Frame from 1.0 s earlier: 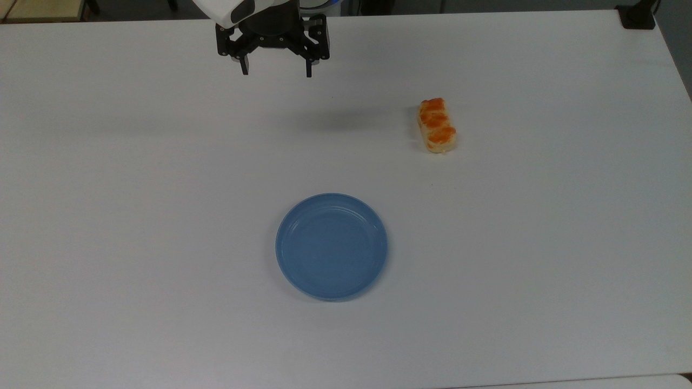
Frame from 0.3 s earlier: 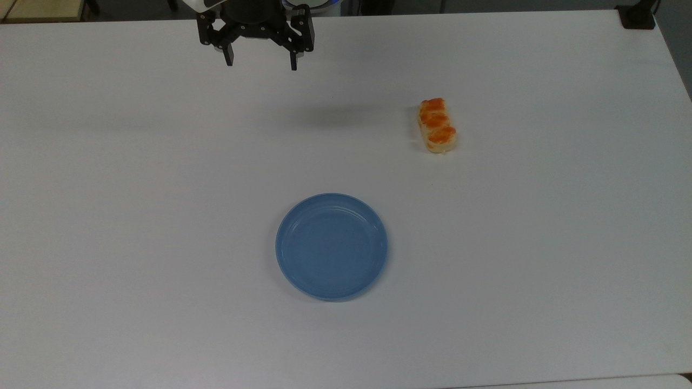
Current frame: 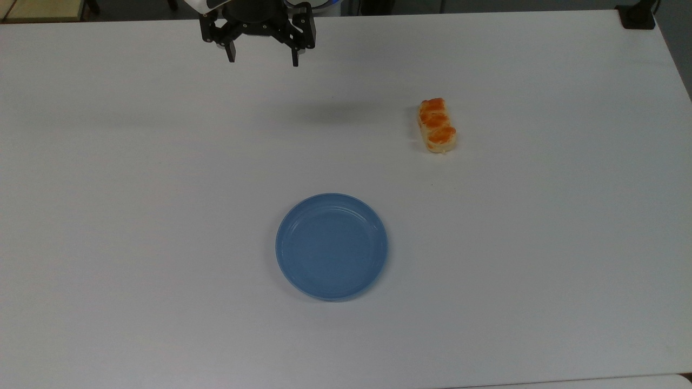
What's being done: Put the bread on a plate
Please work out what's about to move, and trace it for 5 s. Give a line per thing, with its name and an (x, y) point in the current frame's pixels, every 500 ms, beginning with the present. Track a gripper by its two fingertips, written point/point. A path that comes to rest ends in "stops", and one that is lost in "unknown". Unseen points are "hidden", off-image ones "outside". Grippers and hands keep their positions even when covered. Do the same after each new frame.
golden bread loaf: (437, 125) (437, 125) (437, 125) (437, 125) (437, 125) (437, 125) (438, 125) (419, 142) (367, 172) (336, 210) (334, 238)
black two-finger gripper: (231, 62)/(296, 66) (241, 58)/(305, 63) (263, 66)/(325, 66) (334, 83)/(390, 76) (390, 99)/(440, 89) (420, 117)/(463, 106) (423, 138)/(457, 127) (406, 150)/(433, 145) (354, 179)/(383, 177) (317, 210)/(356, 211) (301, 218)/(354, 223)

